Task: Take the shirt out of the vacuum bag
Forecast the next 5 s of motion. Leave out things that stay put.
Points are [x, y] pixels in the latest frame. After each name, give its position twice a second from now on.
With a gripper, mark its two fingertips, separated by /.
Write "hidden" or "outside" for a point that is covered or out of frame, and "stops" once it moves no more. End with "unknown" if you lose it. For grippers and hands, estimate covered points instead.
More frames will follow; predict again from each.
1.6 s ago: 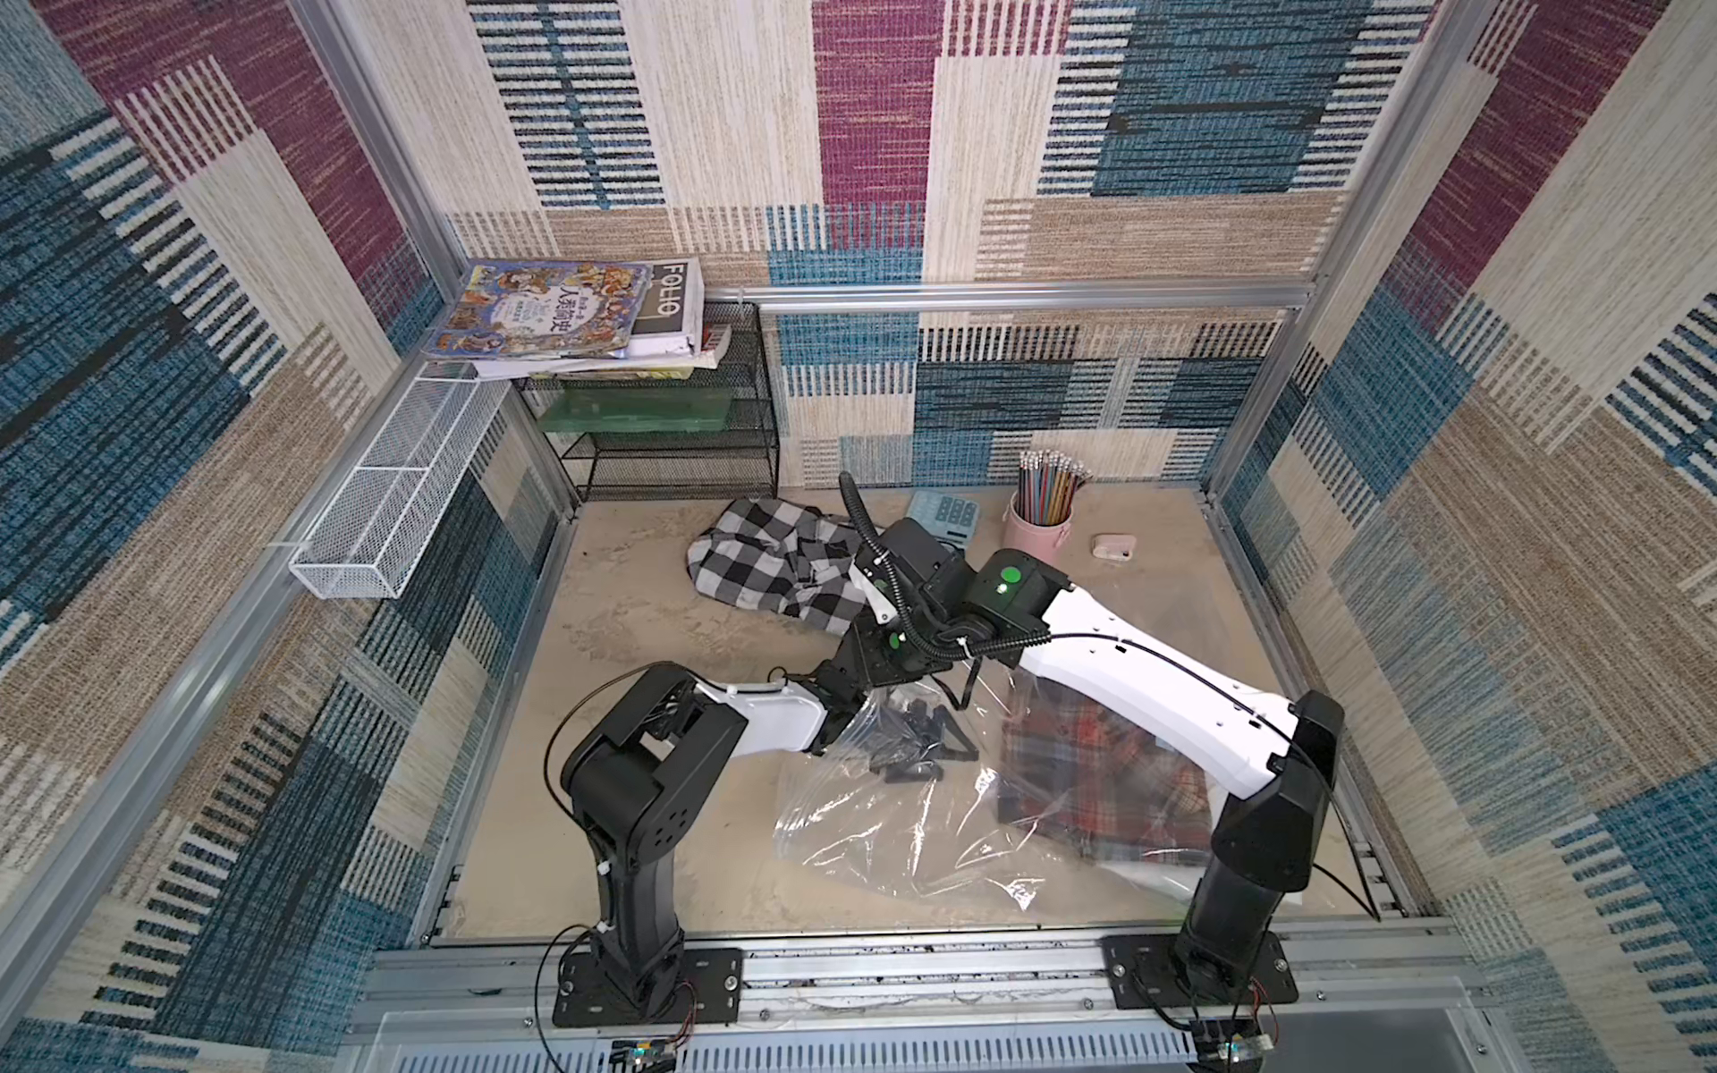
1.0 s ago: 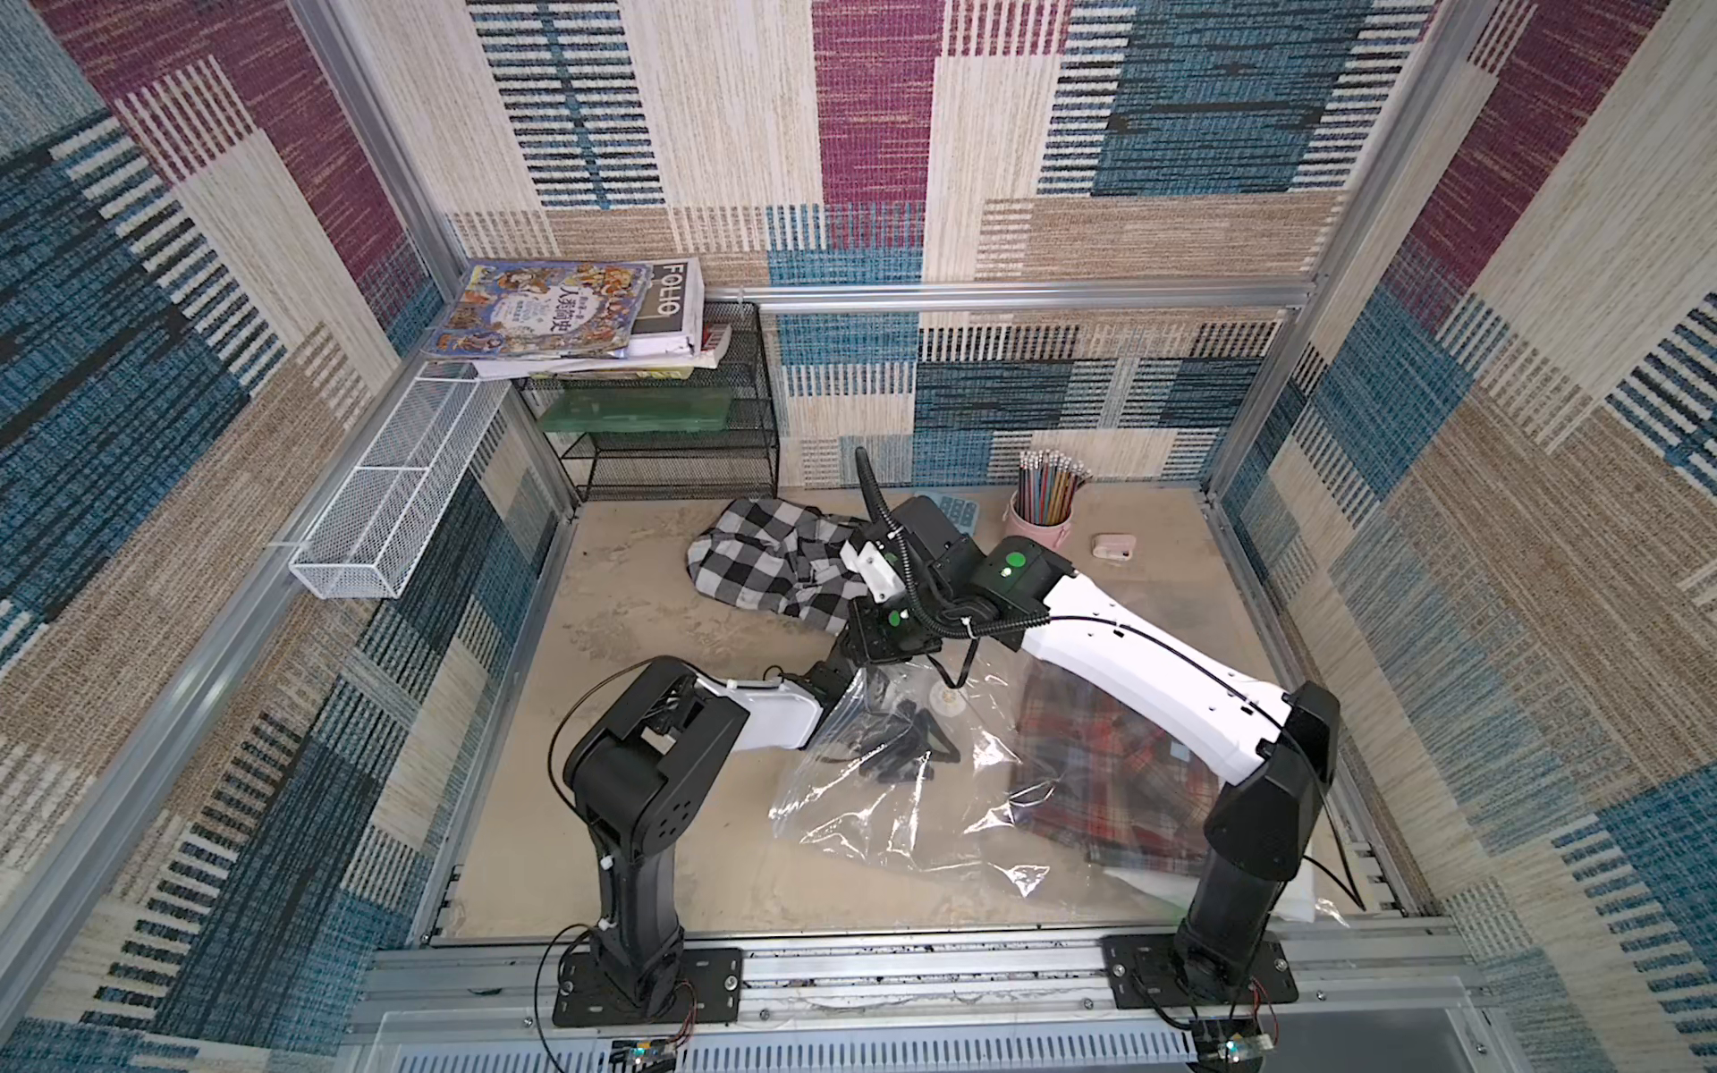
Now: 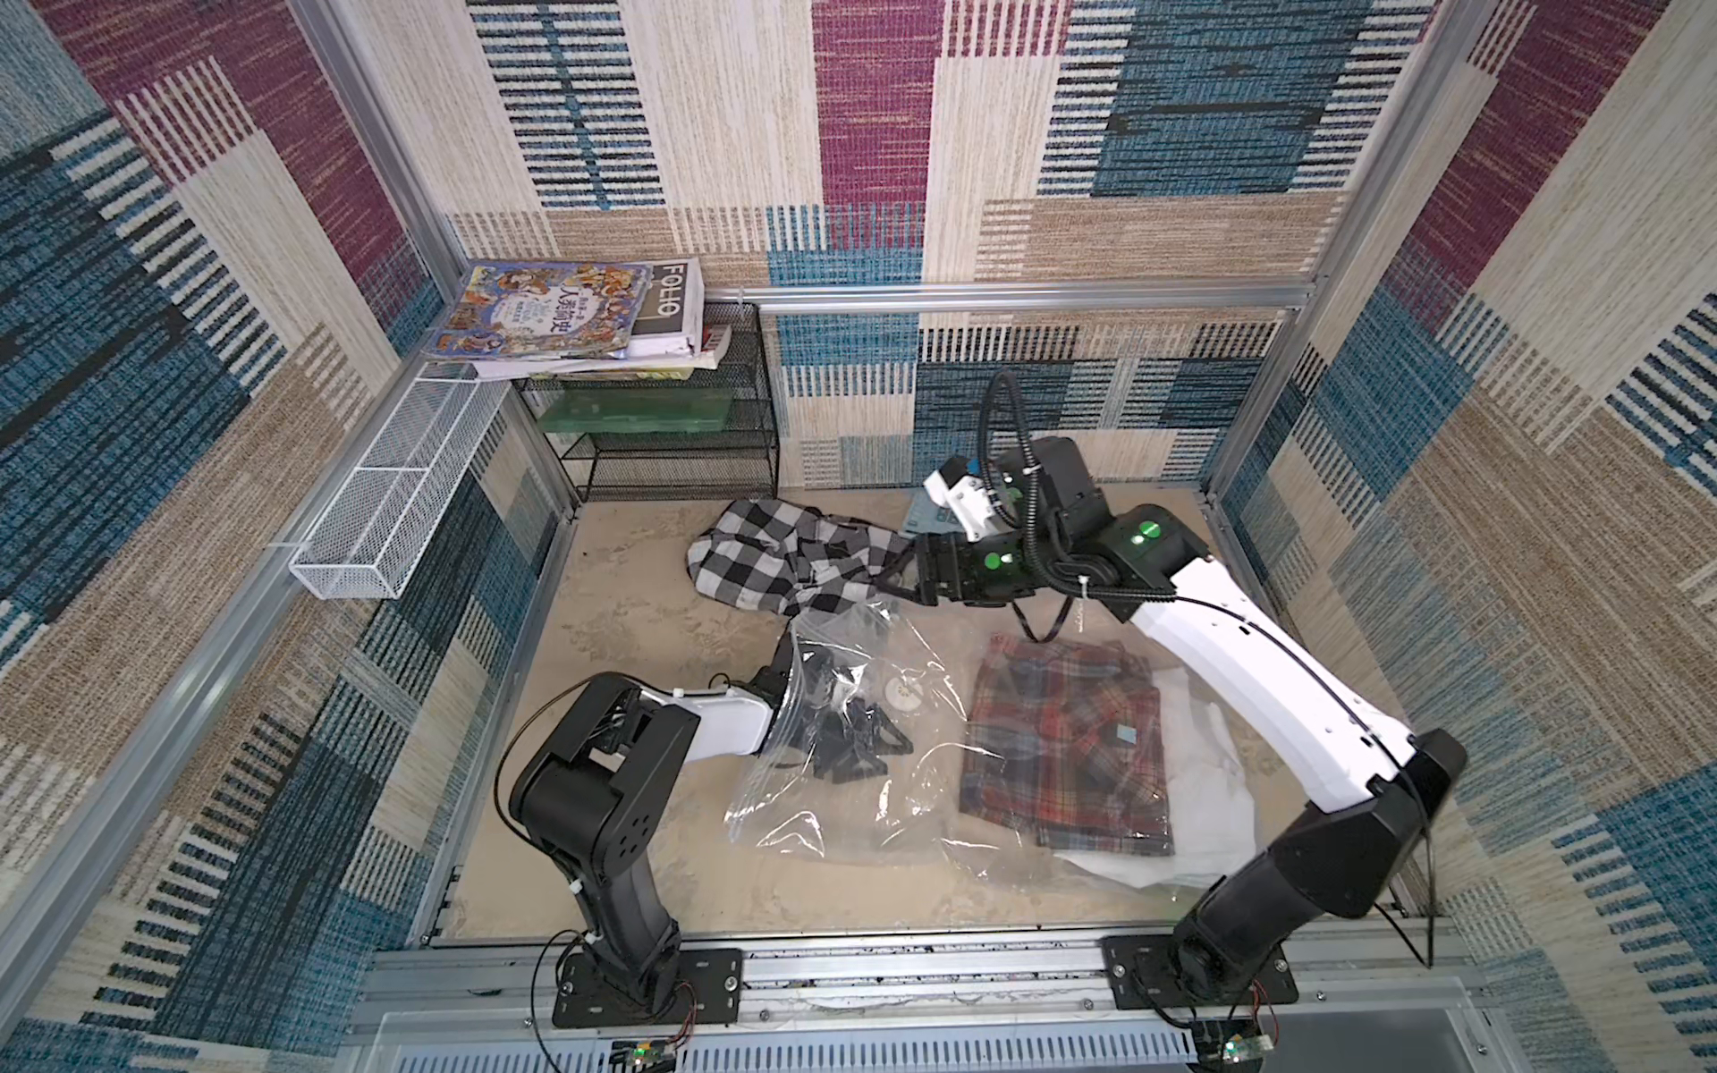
clear plastic vacuum bag: [993, 732] [993, 732] [993, 732] [993, 732] [993, 732] [999, 729] [1016, 717] [1034, 702] [1039, 702] [1040, 709] [1037, 716]
red plaid shirt: [1065, 743] [1065, 743] [1065, 743] [1065, 743] [1065, 743] [1068, 740] [1059, 728] [1040, 717] [1024, 724] [1020, 736] [1019, 739]
white folded shirt: [1159, 775] [1159, 775] [1159, 775] [1159, 775] [1159, 775] [1164, 769] [1160, 745] [1147, 718] [1127, 716] [1119, 725] [1118, 732]
robot's left gripper: [885, 770]/[909, 750] [881, 769]/[909, 748] [882, 767]/[910, 746] [885, 765]/[913, 743] [885, 764]/[913, 742] [883, 765]/[911, 743] [881, 753]/[914, 730] [884, 760]/[917, 735] [892, 765]/[921, 741] [907, 775]/[939, 752] [923, 765]/[944, 751]
robot's right gripper: [878, 584]/[927, 586] [1155, 654]/[1209, 695] [1231, 700]/[1279, 754] [1214, 663]/[1257, 706] [1174, 645]/[1211, 674] [1177, 666]/[1178, 667] [1183, 585]/[1184, 586] [1141, 554]/[1143, 555] [1115, 540]/[1116, 540] [1096, 552]/[1097, 553] [1091, 574]/[1093, 575]

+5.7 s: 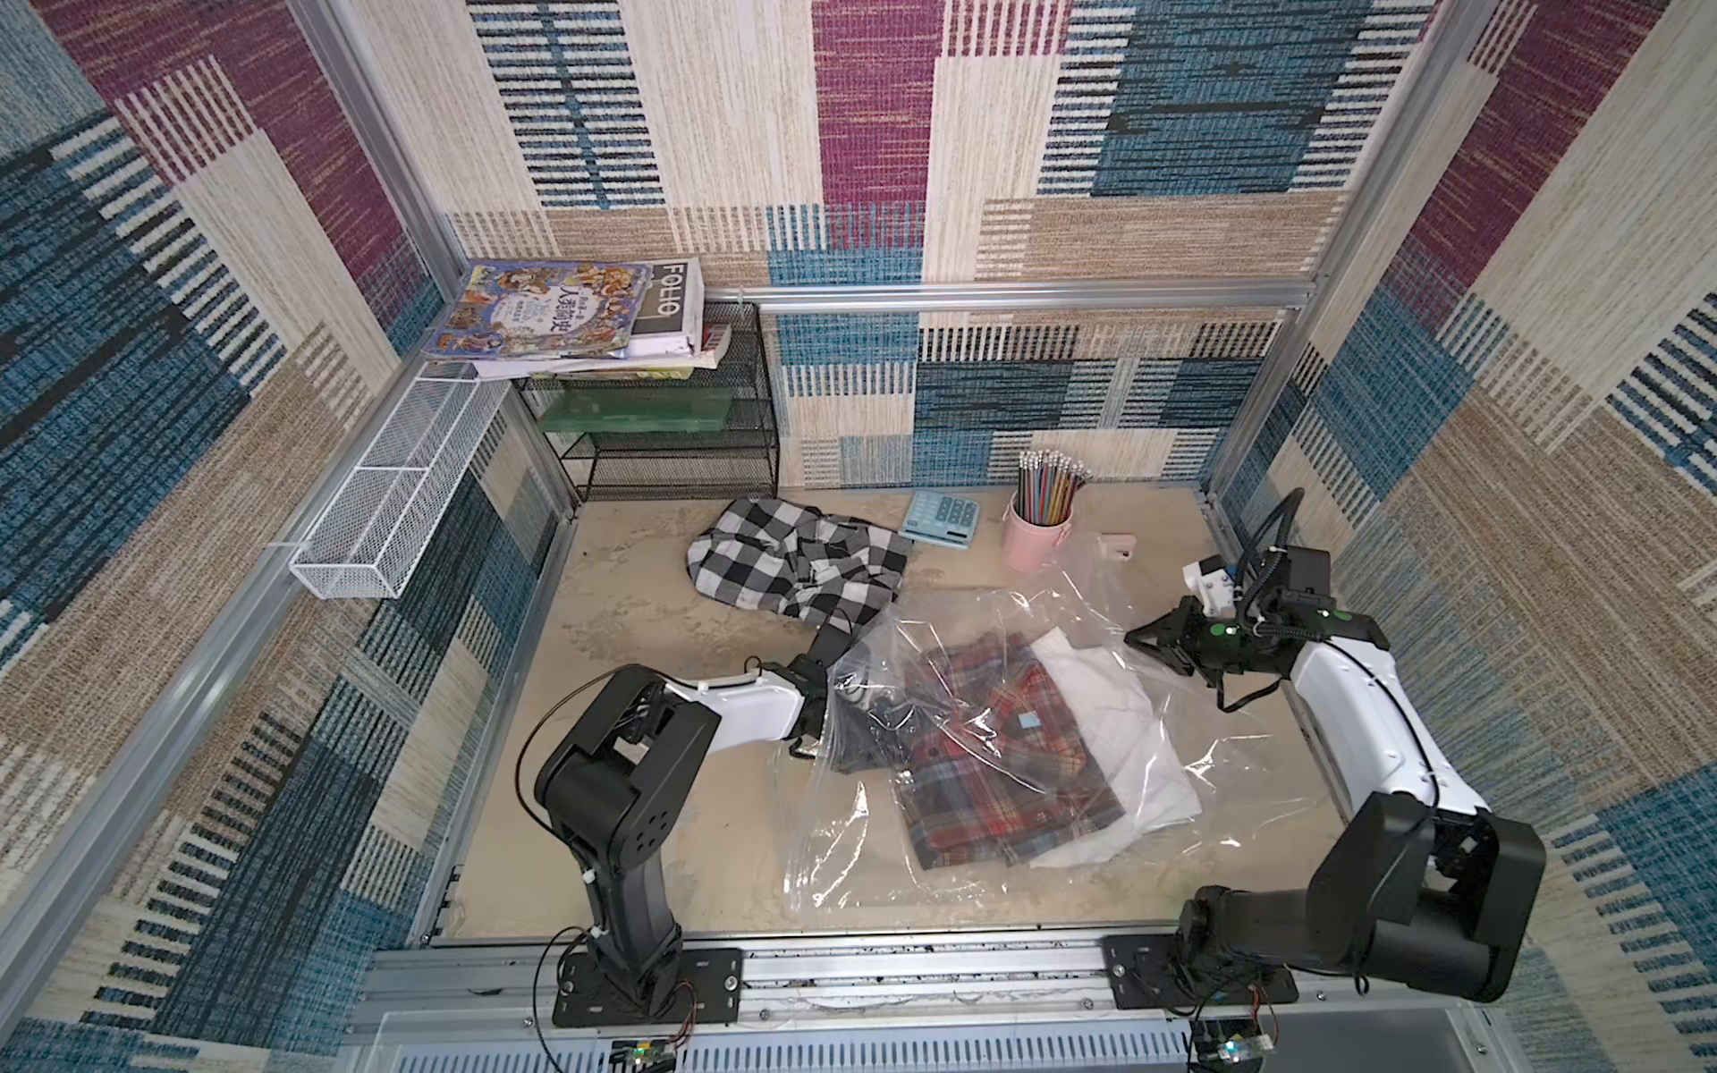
red plaid shirt: [995, 751] [925, 760] [854, 762] [776, 738] [705, 720] [703, 727] stops
white folded shirt: [1092, 748] [1034, 760] [986, 771] [984, 776] [1004, 780] stops
robot's left gripper: [902, 762]/[906, 761] [835, 760]/[838, 758] [771, 764]/[774, 761] [693, 764]/[695, 760] [651, 777]/[653, 772] [631, 742]/[660, 695] [703, 736]/[754, 698] [742, 737]/[804, 725] [739, 716]/[800, 717] [735, 719]/[795, 716] [764, 731]/[821, 735]
robot's right gripper: [1126, 637]/[1127, 638] [1190, 671]/[1190, 672] [1234, 687]/[1234, 688] [1269, 706]/[1270, 708] [1297, 721]/[1298, 723] [1293, 642]/[1310, 690] [1301, 596]/[1334, 652] [1281, 559]/[1324, 610] [1236, 531]/[1281, 572] [1176, 527]/[1220, 561] [1131, 534]/[1174, 562]

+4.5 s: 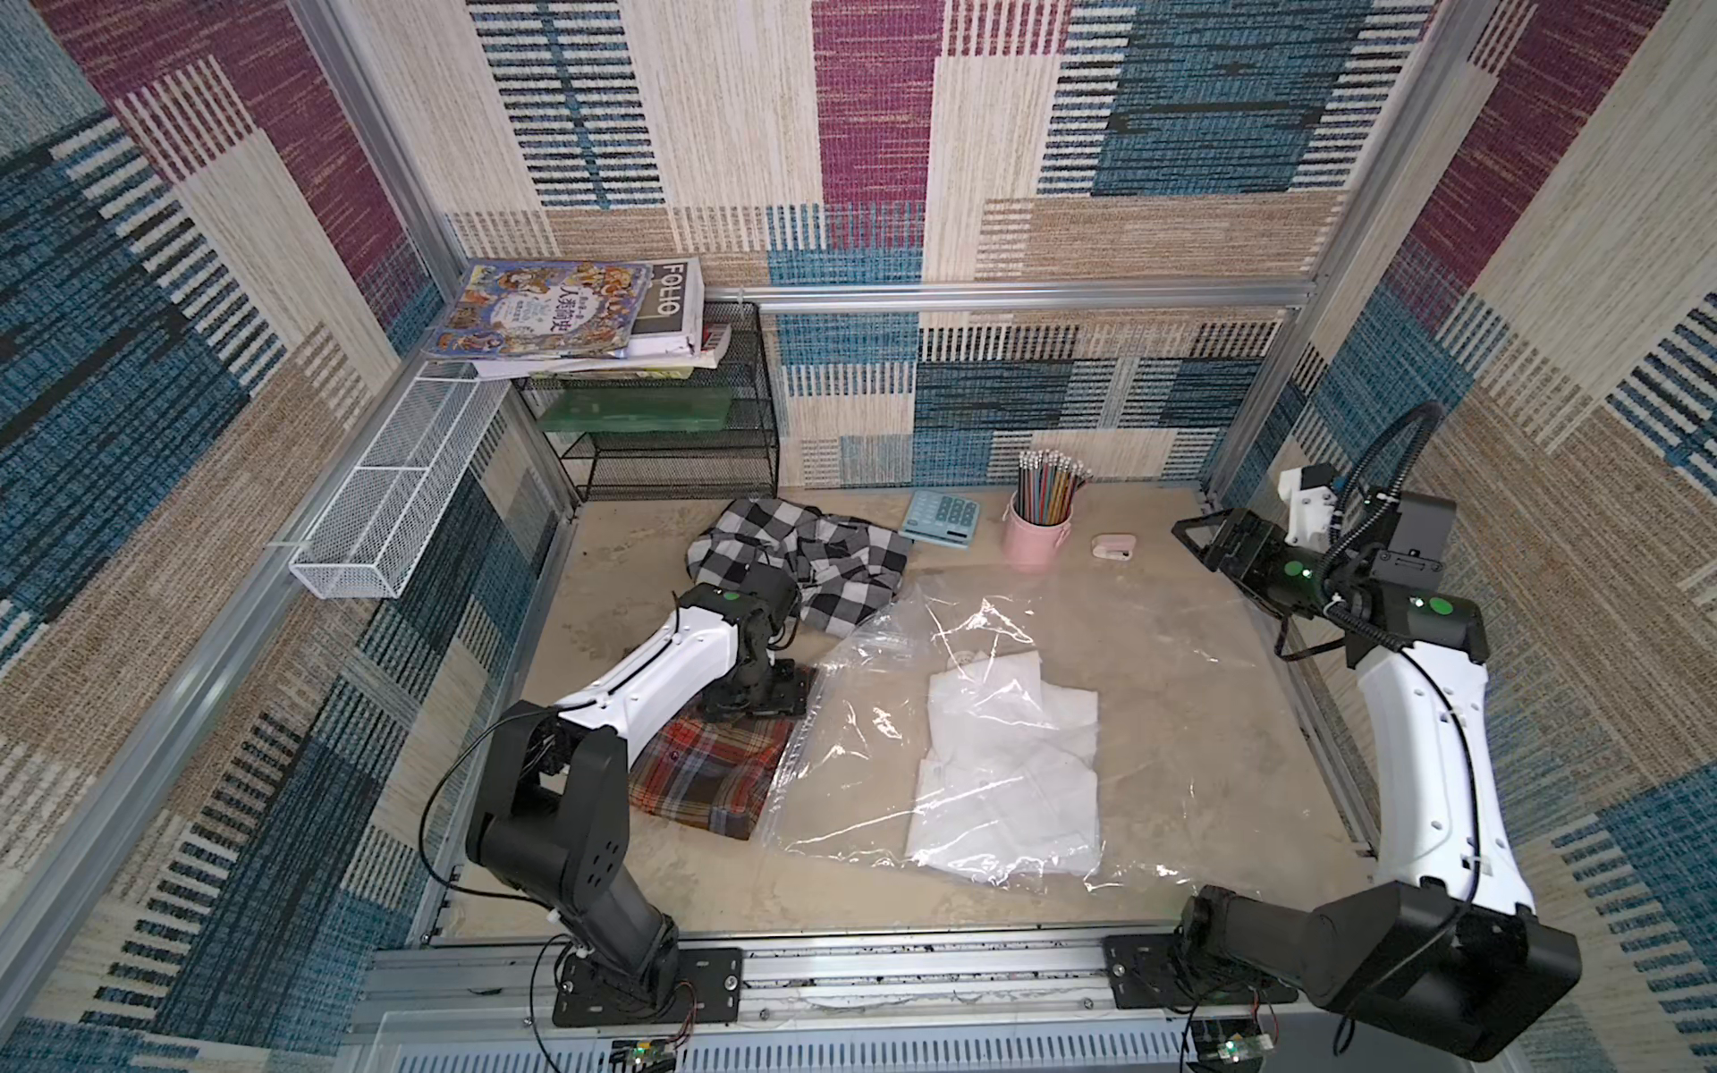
red plaid shirt: [706, 738] [706, 738] [706, 738] [699, 725] [692, 713] [689, 692] [700, 638] [722, 601] [778, 587] [793, 586] [799, 587]
robot's left gripper: [735, 719]/[795, 716] [764, 731]/[821, 735] [771, 742]/[799, 748] [781, 741]/[784, 742] [783, 696]/[786, 696] [741, 630]/[744, 630] [729, 559]/[732, 559] [744, 521]/[747, 522] [820, 527]/[823, 528] [860, 556]/[862, 558] [840, 533]/[899, 554]
robot's right gripper: [1176, 527]/[1220, 561] [1131, 534]/[1174, 562] [1113, 538]/[1155, 564] [1036, 569]/[1079, 584] [998, 614]/[1045, 625] [991, 655]/[1039, 670] [989, 667]/[1038, 681] [988, 663]/[1036, 677] [1001, 677]/[1049, 691] [1031, 723]/[1081, 744] [1032, 723]/[1082, 744]

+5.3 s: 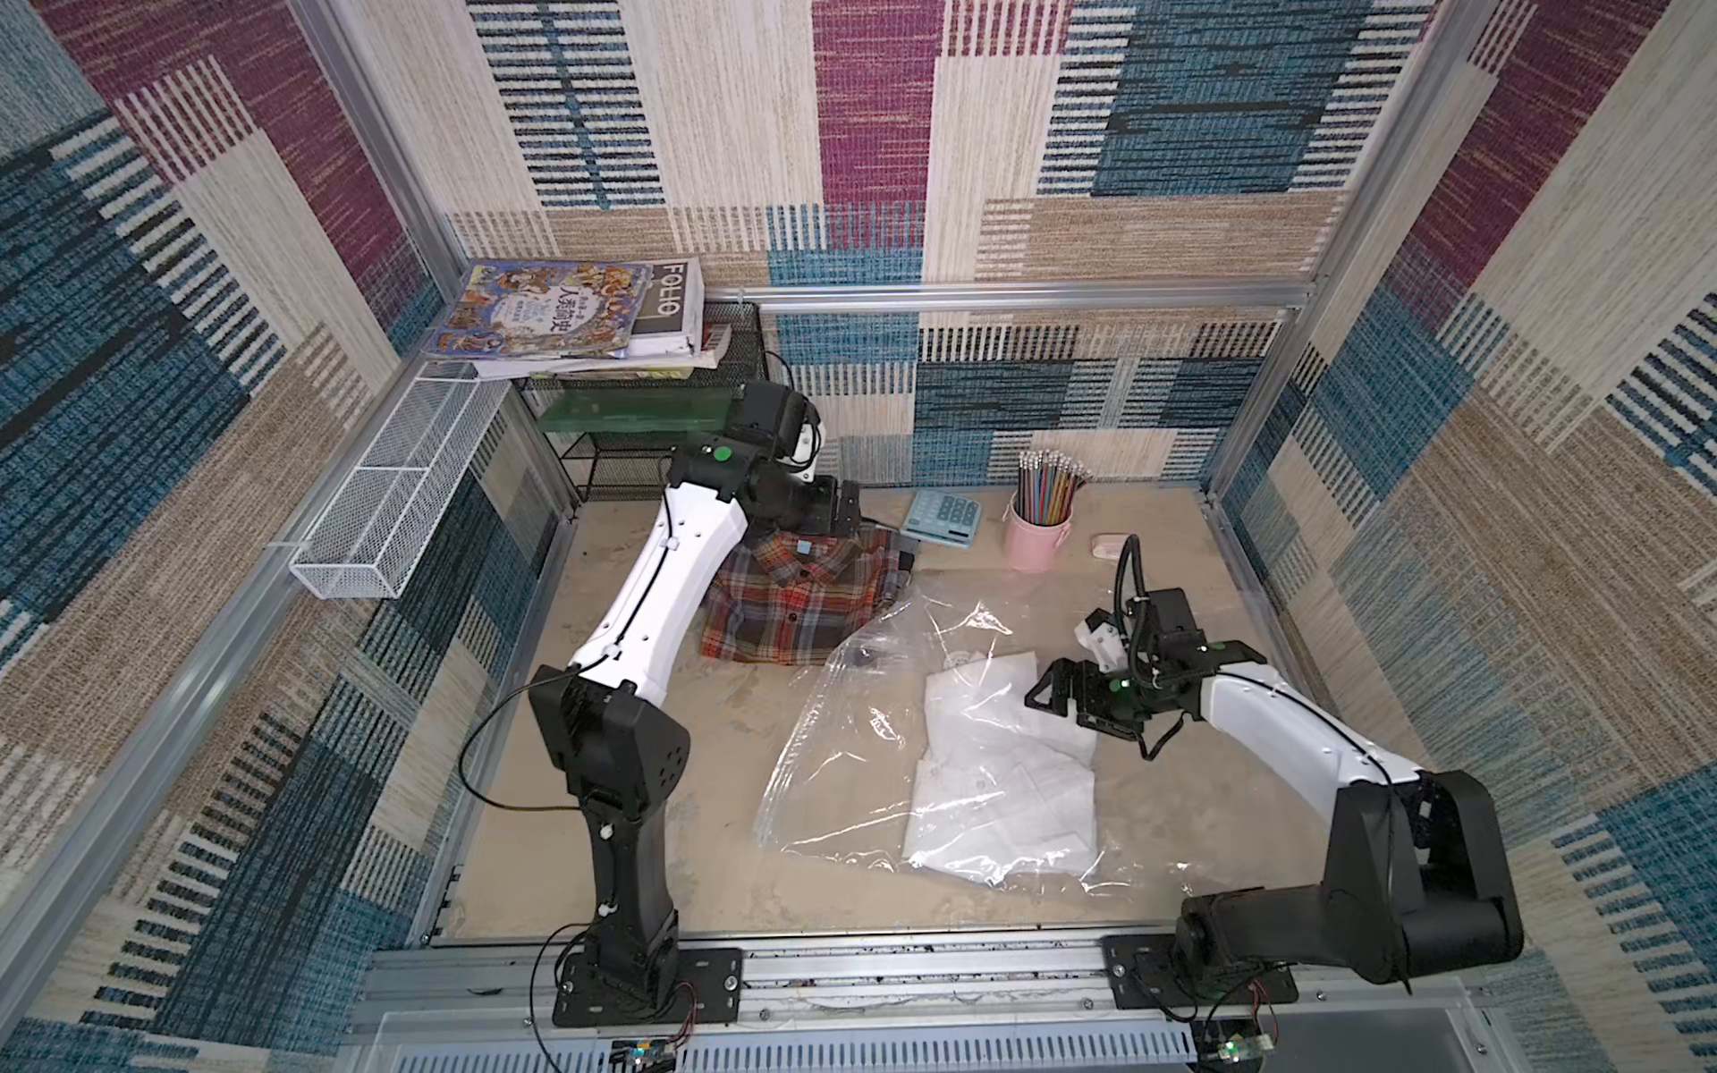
clear plastic vacuum bag: [1046, 732] [1046, 732] [1047, 733] [1048, 734] [1050, 735] [1057, 735] [1057, 732] [1076, 730] stops
white folded shirt: [1006, 770] [1006, 770] [1006, 770] [1006, 770] [1006, 770] [1006, 770] [1011, 762] [1044, 762] [1055, 762] stops
robot's left gripper: [792, 517]/[859, 519] [778, 704]/[802, 695] [836, 735]/[861, 727] [839, 765]/[864, 755] [837, 773]/[860, 764] [839, 769]/[860, 763] [856, 731]/[882, 723] [915, 749]/[938, 744] [931, 778]/[977, 769] [925, 762]/[973, 743] [962, 727]/[1002, 701]
robot's right gripper: [1026, 701]/[1076, 720] [921, 665]/[971, 670] [822, 675]/[880, 668] [829, 705]/[885, 693] [859, 734]/[895, 724] [906, 738]/[908, 738] [912, 678]/[914, 677] [961, 684]/[963, 684] [943, 684]/[945, 684] [933, 689]/[935, 689] [928, 694]/[930, 693]

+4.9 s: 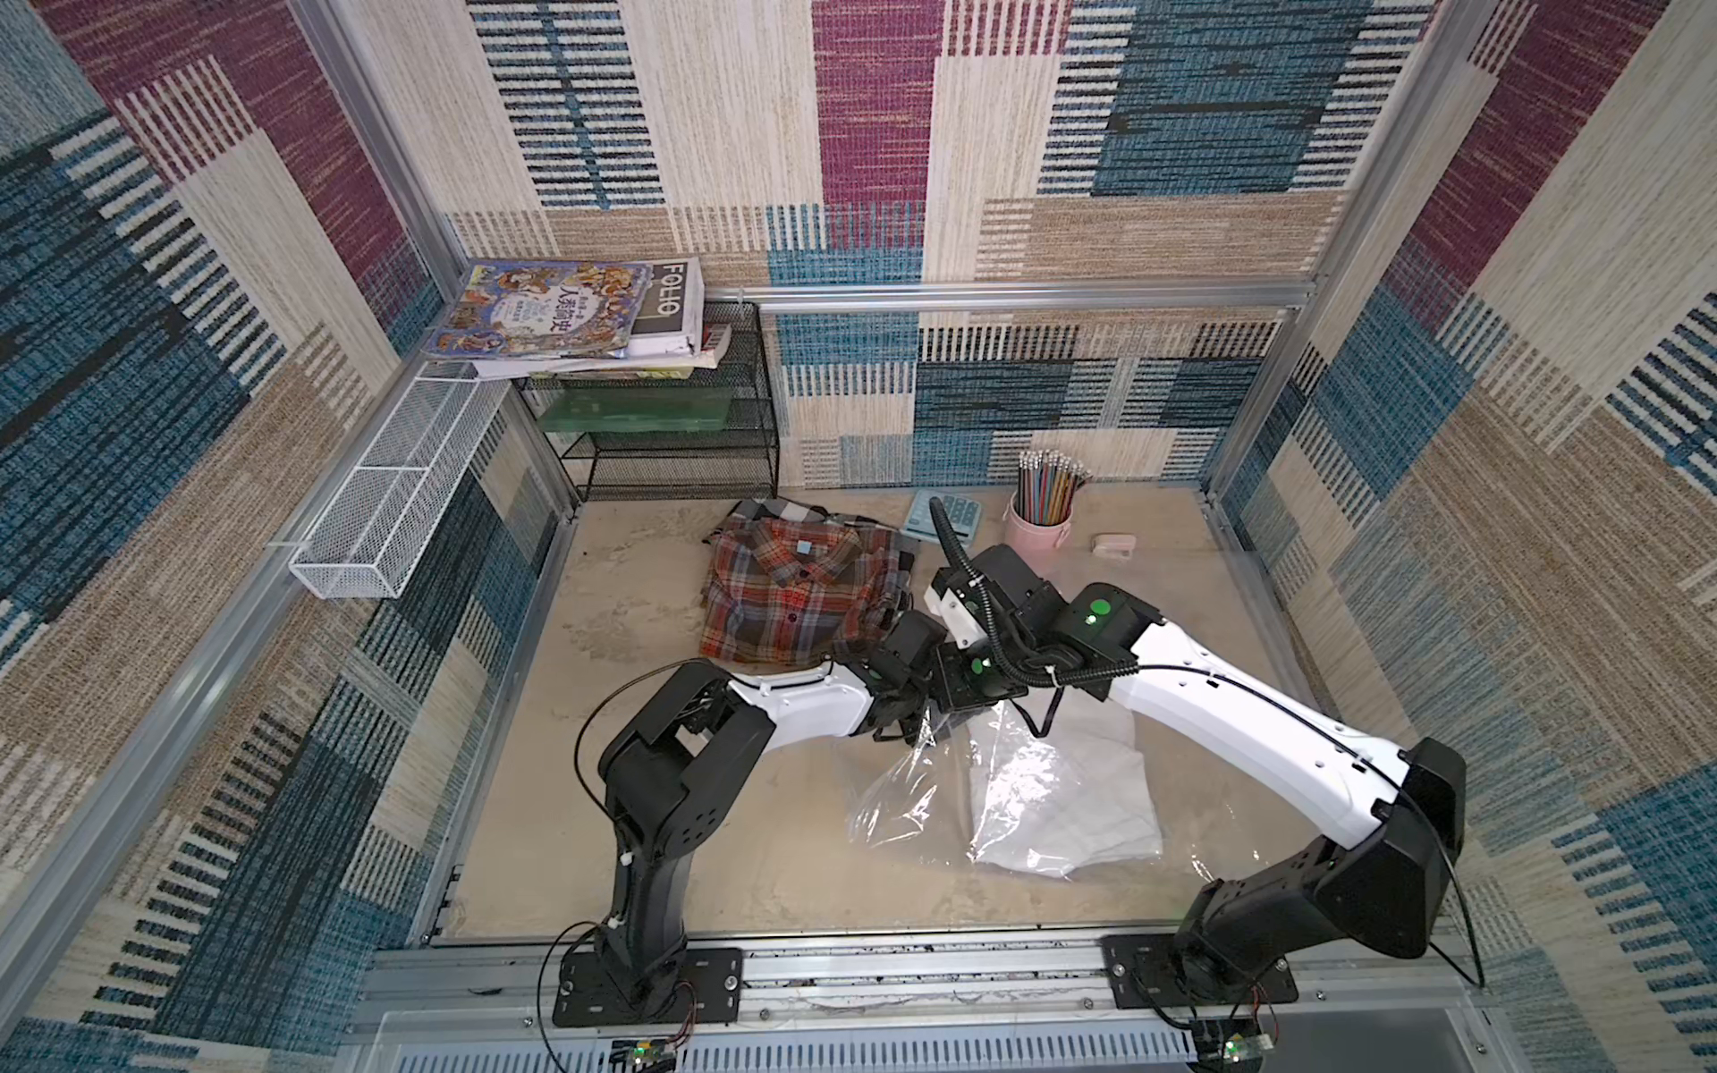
clear plastic vacuum bag: [1078, 730] [1076, 732] [1081, 732] [1068, 737] [1054, 744] [1042, 748] [1030, 748] stops
white folded shirt: [1060, 765] [1057, 767] [1041, 765] [981, 756] [917, 751] [865, 751] [846, 762] [841, 769] [799, 766] [735, 756] [702, 763]
robot's left gripper: [950, 732]/[993, 706] [981, 721]/[983, 720] [951, 725]/[952, 724] [883, 739]/[884, 738] [826, 745]/[828, 744] [748, 759]/[750, 758] [754, 755]/[755, 753] [754, 751]/[755, 749] [709, 751]/[711, 749] [634, 747]/[634, 745] [604, 768]/[606, 762]
robot's right gripper: [928, 693]/[930, 693] [928, 698]/[929, 698] [976, 681]/[977, 681] [1007, 694]/[1009, 694] [989, 696]/[1051, 707] [1001, 693]/[1058, 708] [1022, 644]/[1073, 663] [1053, 670]/[1104, 702] [1079, 712]/[1132, 753] [1110, 685]/[1155, 731] [1123, 677]/[1166, 725]

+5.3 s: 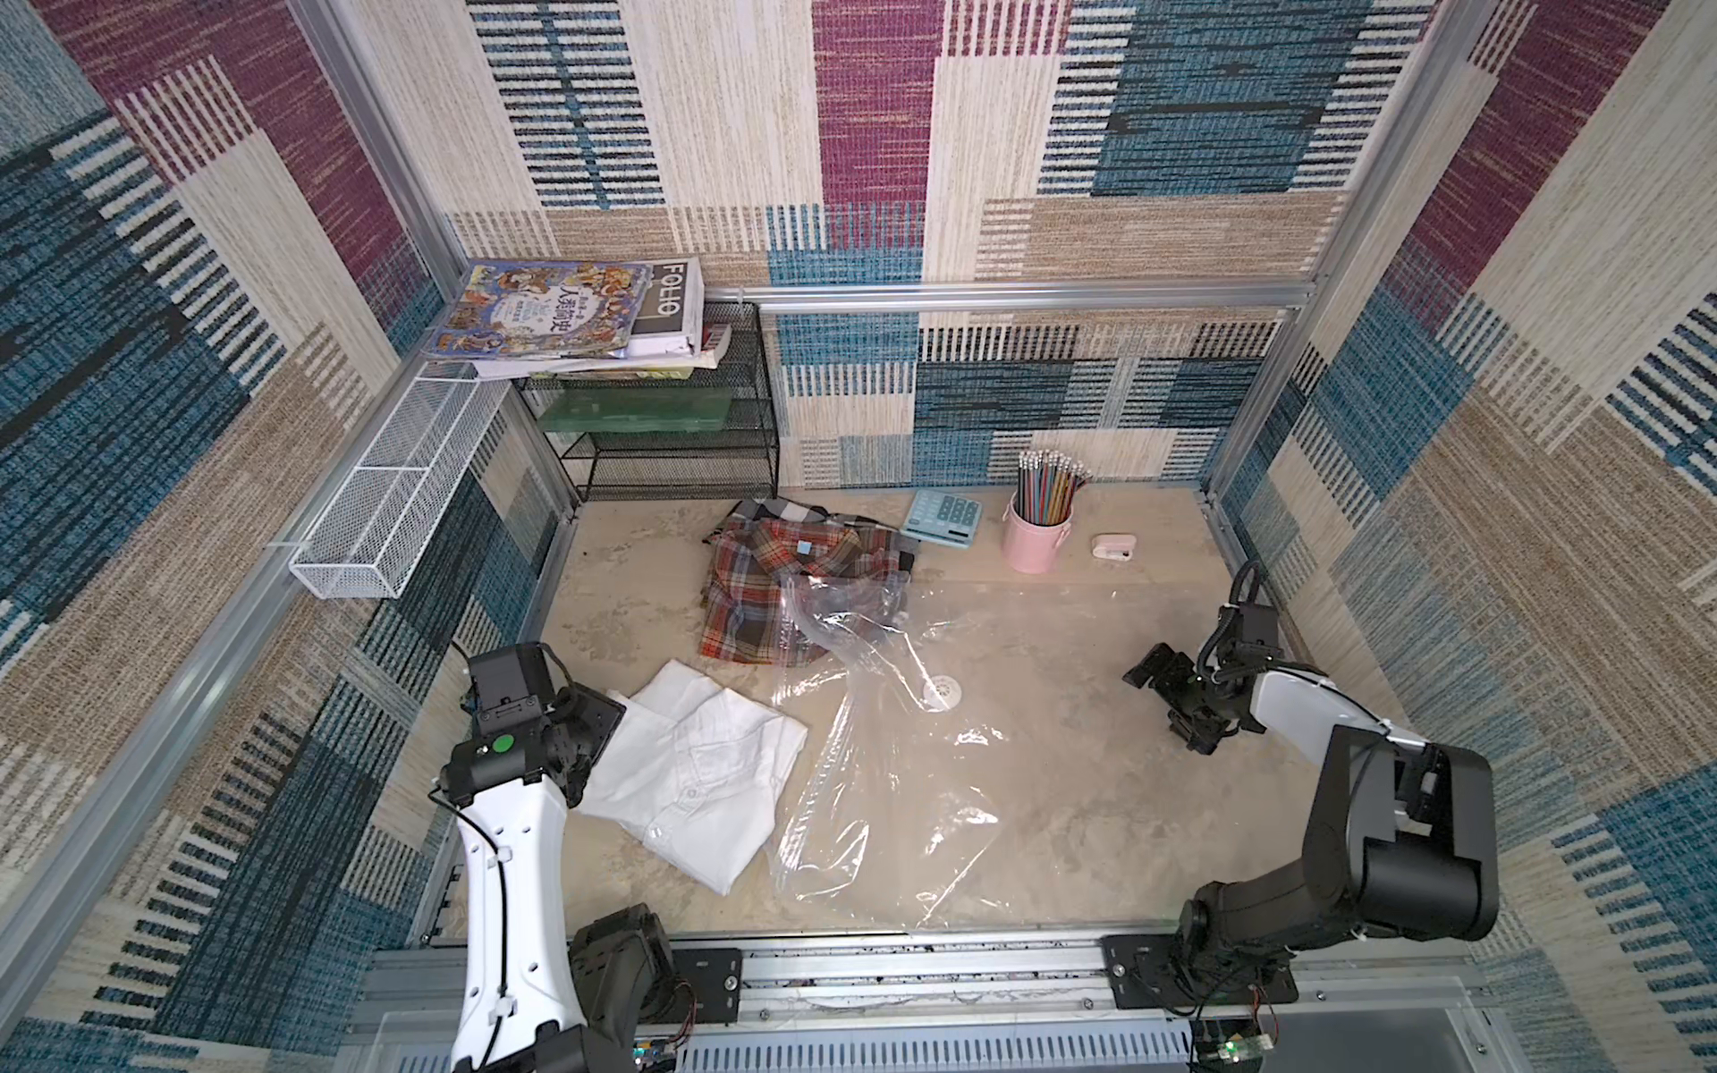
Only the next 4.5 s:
white folded shirt: [690, 770] [690, 770] [690, 770] [658, 772] [640, 747] [629, 713] [618, 711] [610, 707] [619, 699] [633, 692]
robot's left gripper: [580, 759]/[607, 710] [669, 751]/[733, 713] [686, 788]/[753, 775] [661, 825]/[723, 795] [639, 730]/[696, 707] [660, 709]/[730, 694] [664, 710]/[726, 716] [674, 733]/[689, 737] [701, 712]/[704, 712] [699, 697]/[703, 696]
robot's right gripper: [1127, 678]/[1172, 725] [1135, 663]/[1183, 709] [1125, 628]/[1175, 669] [1126, 624]/[1175, 665] [1127, 622]/[1177, 663] [1125, 627]/[1175, 667] [1124, 626]/[1173, 665] [1084, 615]/[1132, 648] [840, 620]/[895, 615] [782, 670]/[843, 643]

